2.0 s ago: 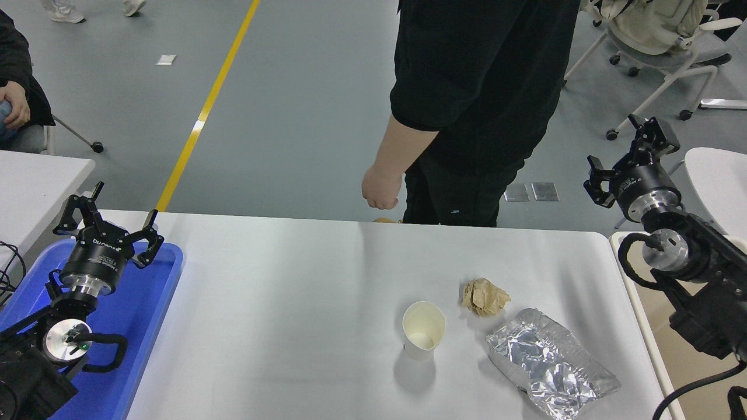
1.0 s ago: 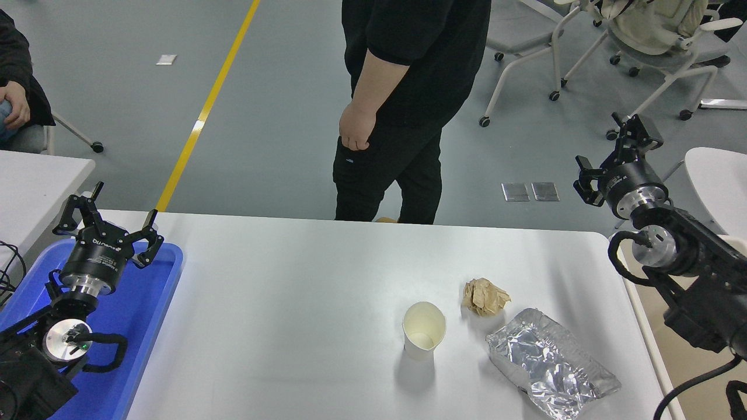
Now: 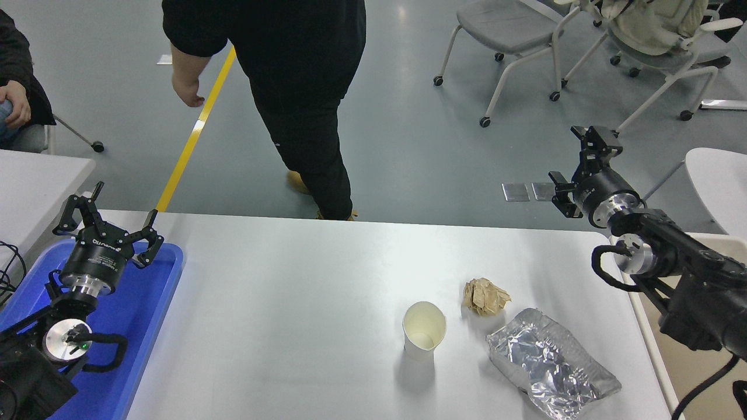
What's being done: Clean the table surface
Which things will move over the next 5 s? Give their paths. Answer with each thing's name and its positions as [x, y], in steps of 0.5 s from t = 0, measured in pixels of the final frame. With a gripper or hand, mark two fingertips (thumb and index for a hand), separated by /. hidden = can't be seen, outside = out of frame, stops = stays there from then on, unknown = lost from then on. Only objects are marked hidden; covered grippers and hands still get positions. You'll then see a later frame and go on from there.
standing person's right-side hand: [198, 96]/[202, 104] [291, 128]/[284, 140] [296, 64]/[290, 75] [307, 42]/[299, 52] [263, 48]/[267, 59] [255, 44]/[264, 52] [248, 44]/[257, 53] [240, 52]/[249, 61] [240, 51]/[249, 60] [240, 43]/[249, 52] [251, 34]/[259, 42]
standing person's left-side hand: outside outside [134, 48]/[137, 57] [154, 34]/[158, 43] [148, 46]/[150, 55] [125, 76]/[125, 87] [126, 85]/[128, 95] [120, 86]/[121, 97] [125, 69]/[129, 78] [145, 24]/[156, 32] [131, 80]/[134, 89]
robot's right gripper: [572, 126]/[553, 168] [542, 138]/[546, 177] [489, 205]/[518, 217] [484, 264]/[517, 255] [488, 298]/[519, 282] [460, 309]/[495, 303] [435, 319]/[472, 320] [423, 330]/[460, 331] [415, 330]/[450, 330] [423, 329]/[425, 329] [427, 332]/[427, 332]

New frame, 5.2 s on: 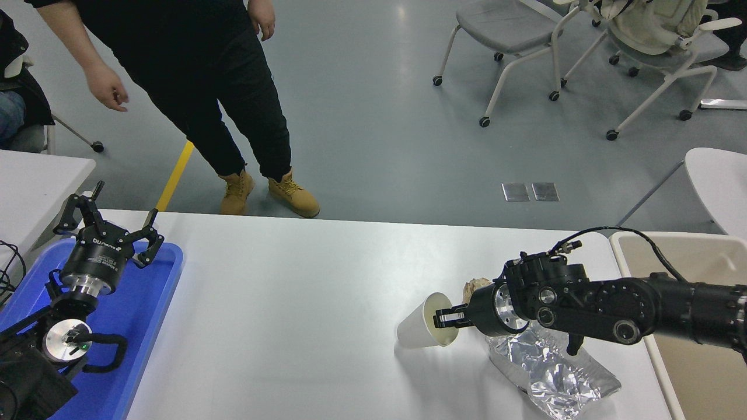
white paper cup: [427, 322] [491, 262] [578, 205] [628, 183] [671, 212] [710, 253] [717, 294] [710, 327] [694, 345] hidden hidden
standing person's right-side hand: [256, 30]/[263, 39] [246, 55]/[254, 64] [243, 63]/[252, 73] [246, 62]/[256, 72] [247, 62]/[256, 72] [247, 63]/[257, 72] [249, 49]/[257, 59] [253, 3]/[258, 8] outside outside outside
standing person's left-side hand: [126, 100]/[126, 111] [105, 75]/[106, 86] [118, 67]/[120, 77] [125, 69]/[127, 79] [127, 70]/[129, 80] [128, 70]/[130, 80] [121, 54]/[125, 63] [95, 10]/[100, 18] outside outside outside
robot's right gripper: [431, 324]/[431, 324] [488, 262]/[488, 262] [588, 203]/[588, 203] [629, 184]/[629, 184] [683, 206]/[683, 206] [728, 263]/[728, 263] [728, 301]/[728, 301] [722, 334]/[722, 335] [703, 306]/outside outside outside

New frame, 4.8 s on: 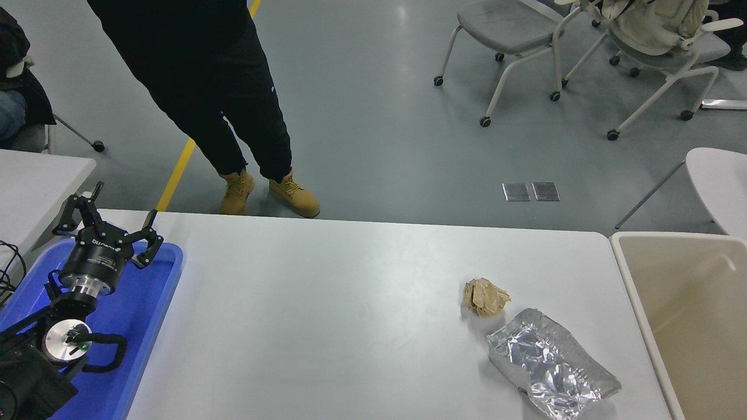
standing person's right-side hand: outside outside [250, 14]/[256, 20] [238, 14]/[246, 19] [237, 17]/[245, 21] [248, 6]/[254, 9] outside outside [278, 7]/[287, 14] [270, 8]/[281, 15] [259, 9]/[270, 17]
standing person's left-side hand: outside outside [96, 24]/[104, 34] [97, 29]/[102, 40] [105, 32]/[105, 41] [104, 21]/[106, 31] [102, 10]/[104, 19] outside outside outside [112, 3]/[113, 13]
robot's right gripper: outside outside [670, 202]/[666, 249] [565, 205]/[546, 248] [510, 206]/[484, 246] [504, 204]/[479, 244] [503, 195]/[480, 236] [504, 197]/[499, 240] [549, 220]/[566, 256] [619, 281]/[652, 312] [664, 357]/[712, 389]

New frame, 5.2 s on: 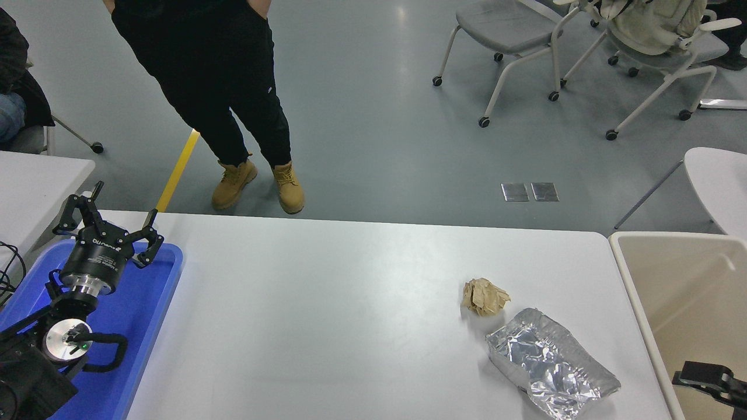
silver foil bag: [551, 363] [551, 363] [551, 363] [551, 363] [549, 365] [542, 371] [551, 363] [612, 352] [675, 327] [723, 303] [740, 289]
standing person's left-side hand: [112, 3]/[113, 13] [118, 5]/[118, 14] [120, 2]/[121, 10] outside outside outside [42, 27]/[37, 39] [21, 2]/[7, 9] [81, 3]/[67, 8] [149, 2]/[137, 6] outside
robot's right gripper: [670, 375]/[722, 408] [621, 372]/[664, 418] [575, 376]/outside [566, 380]/outside [571, 402]/[578, 411] [572, 403]/[572, 403] [585, 395]/[585, 395] [651, 382]/[651, 382] outside outside outside

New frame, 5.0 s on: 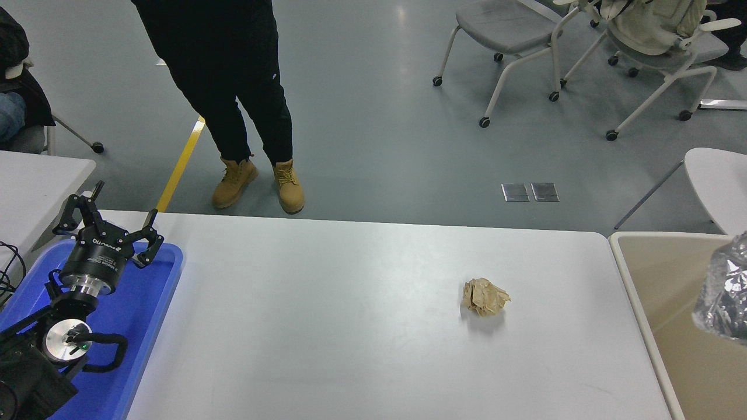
silver foil bag: [740, 291] [733, 254] [721, 249] [711, 271] [706, 293] [700, 309] [698, 313] hidden hidden hidden hidden
standing person's right-side hand: outside outside outside outside outside [175, 30]/[183, 41] [296, 30]/[305, 37] [255, 59]/[262, 69] [257, 52]/[265, 62] [262, 47]/[271, 57] [264, 45]/[271, 55]
standing person's left-side hand: outside outside outside outside outside [125, 18]/[117, 26] [141, 36]/[143, 45] [145, 44]/[145, 52] stops
robot's right gripper: outside outside outside outside outside [740, 354]/[740, 354] [737, 356]/[738, 358] [734, 329]/outside outside [722, 237]/[725, 285] [612, 178]/[611, 223]

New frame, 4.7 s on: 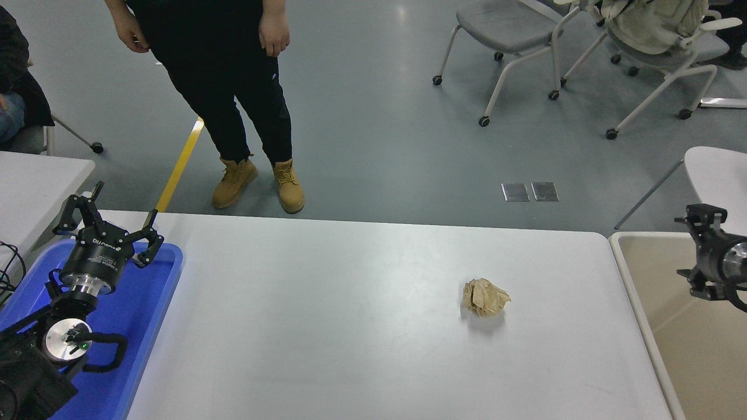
robot's right gripper: [676, 214]/[677, 261] [578, 166]/[574, 208] [515, 183]/[514, 221] [495, 187]/[493, 224] [501, 169]/[483, 208] [503, 178]/[476, 215] [514, 178]/[485, 213] [516, 174]/[487, 209] [480, 167]/[466, 206] [447, 191]/[461, 225] [461, 235]/[492, 263]

